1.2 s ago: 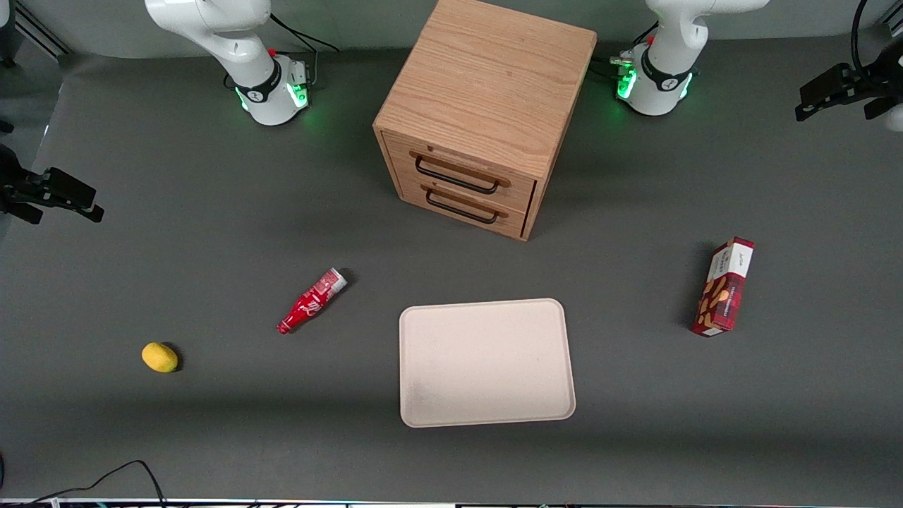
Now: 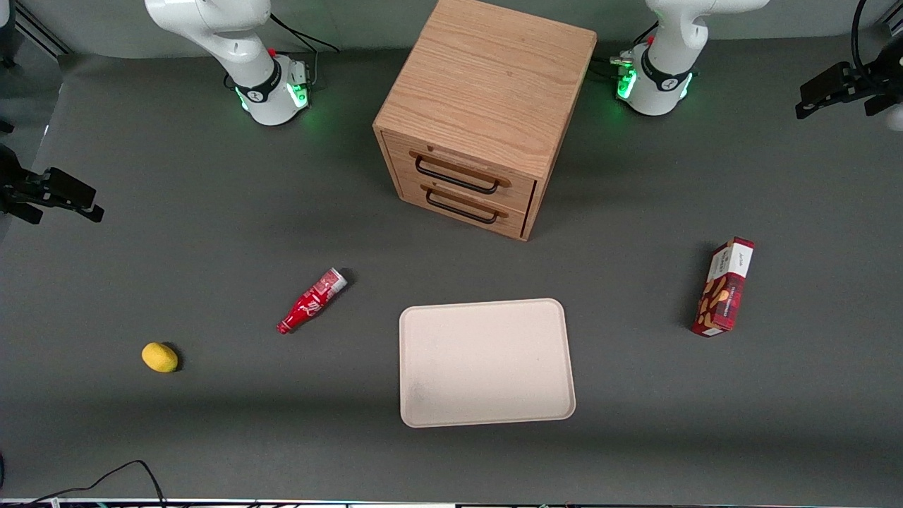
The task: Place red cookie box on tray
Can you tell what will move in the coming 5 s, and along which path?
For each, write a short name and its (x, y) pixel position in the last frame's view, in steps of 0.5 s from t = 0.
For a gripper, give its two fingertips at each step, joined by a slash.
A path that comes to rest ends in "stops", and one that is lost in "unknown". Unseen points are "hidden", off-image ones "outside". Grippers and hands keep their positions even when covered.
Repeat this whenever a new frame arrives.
red cookie box: (724, 286) (724, 286) (724, 286) (724, 286) (724, 286) (722, 286) (722, 287) (735, 279) (757, 263) (708, 258) (623, 291)
gripper: (798, 114)/(863, 110) (816, 120)/(882, 123) (789, 208)/(841, 224) (727, 260)/(768, 276) (714, 276)/(753, 291) (709, 280)/(737, 291) (716, 284)/(726, 288) (729, 286)/(739, 290) (773, 265)/(785, 269) (693, 252)/(707, 253) (607, 292)/(620, 290)

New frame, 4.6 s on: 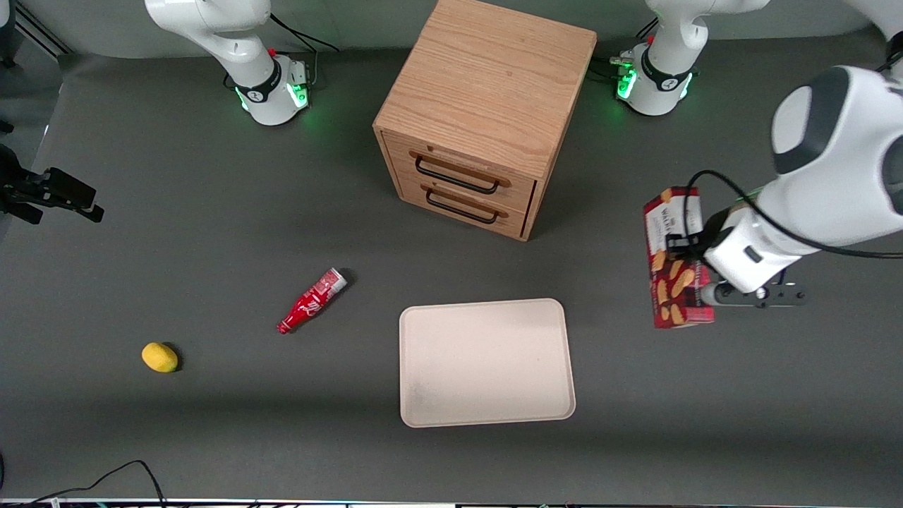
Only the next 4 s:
red cookie box: (679, 258) (599, 305) (566, 332) (559, 343) stops
gripper: (668, 258)/(682, 258) (589, 305)/(601, 303) (550, 334)/(562, 333) (553, 343)/(564, 343) (549, 345)/(561, 344) (542, 352)/(582, 348) (588, 335)/(635, 326) (707, 243)/(765, 237) (786, 147)/(850, 141)

